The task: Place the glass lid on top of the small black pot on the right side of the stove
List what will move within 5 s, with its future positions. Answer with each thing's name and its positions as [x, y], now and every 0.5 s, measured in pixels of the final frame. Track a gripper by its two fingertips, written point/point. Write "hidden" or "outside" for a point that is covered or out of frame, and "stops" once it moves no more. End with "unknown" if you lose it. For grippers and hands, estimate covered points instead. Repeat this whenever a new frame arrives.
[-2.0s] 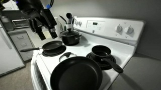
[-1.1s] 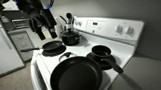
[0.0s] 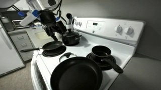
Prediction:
black two-finger gripper: [56, 41]/[66, 39] [60, 44]/[62, 45] [56, 50]/[56, 53] [52, 51]/[52, 55] [55, 52]/[55, 56] [58, 52]/[59, 56] [64, 51]/[65, 54] [68, 51]/[68, 54] [68, 53]/[68, 57] [67, 55]/[67, 59] [67, 55]/[67, 58]

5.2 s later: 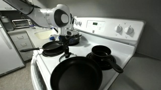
small glass lid with black knob: [68, 58] [67, 56] [67, 51] [71, 46] [78, 42] [87, 40] [95, 38] [103, 38] [108, 39] [105, 44] [101, 46]
black two-finger gripper: [67, 56]/[67, 58] [66, 54]/[66, 56] [66, 48]/[65, 50] [70, 43]/[69, 45] [77, 39]/[77, 41] [85, 37]/[85, 38] [93, 35]/[92, 37] [101, 34]/[100, 36] [104, 36]/[104, 38] [102, 40]/[101, 42] [99, 42]/[98, 44]

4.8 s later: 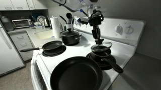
small glass lid with black knob: [101, 46] [101, 46] [101, 47] [99, 48] [97, 49] [95, 48] [99, 45] [104, 47] [102, 49] [101, 51] [98, 48]
black two-finger gripper: [99, 42]/[98, 44] [99, 42]/[98, 44] [99, 43]/[98, 45] [98, 44]/[96, 46] [96, 45]/[94, 47] [96, 44]/[93, 45] [98, 41]/[96, 43] [103, 43]/[100, 45] [101, 45]/[99, 47] [100, 47]/[98, 49] [98, 45]/[95, 46]

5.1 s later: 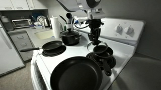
small glass lid with black knob: [97, 47] [99, 42] [102, 45] [103, 45] [104, 45] [105, 46] [105, 48] [103, 50] [99, 51] [97, 52] [95, 51]
small black pot with long handle: [103, 57] [103, 57] [103, 57] [103, 56] [103, 56] [103, 57] [103, 56] [103, 56] [102, 56] [100, 57] [98, 56]
black two-finger gripper: [97, 43]/[94, 45] [98, 39]/[96, 40] [100, 41]/[98, 43] [102, 41]/[99, 43] [103, 41]/[101, 43] [104, 42]/[102, 44] [104, 44]/[102, 46] [102, 46]/[100, 48] [99, 46]/[97, 48] [96, 48]/[94, 49] [95, 47]/[93, 49]

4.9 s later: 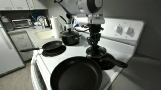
small glass lid with black knob: [96, 51] [93, 51] [92, 51] [94, 51] [95, 52] [96, 52] stops
small black pot with long handle: [99, 57] [96, 56] [96, 56] [98, 57] [99, 57] stops
black two-finger gripper: [96, 48]/[94, 49] [92, 47]/[90, 49] [92, 47]/[90, 49] [94, 48]/[92, 49] [95, 48]/[92, 50] [97, 49]/[90, 52] [97, 48]/[90, 53] [98, 46]/[91, 51] [97, 41]/[92, 46] [91, 33]/[86, 37] [87, 30]/[82, 32]

